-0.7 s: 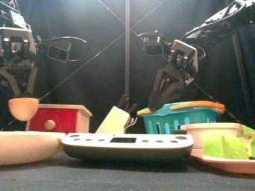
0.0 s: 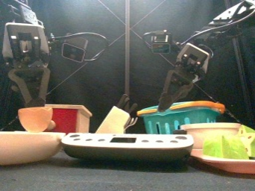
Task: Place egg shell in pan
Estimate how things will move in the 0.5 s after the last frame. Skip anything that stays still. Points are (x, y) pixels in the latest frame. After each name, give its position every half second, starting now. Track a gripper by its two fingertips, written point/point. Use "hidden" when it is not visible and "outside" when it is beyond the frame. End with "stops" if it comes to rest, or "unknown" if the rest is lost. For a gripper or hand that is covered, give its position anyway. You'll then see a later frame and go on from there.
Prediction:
peach egg shell half: (35, 119) (34, 133)
left gripper: (32, 113)/(39, 113) (33, 127)/(38, 127)

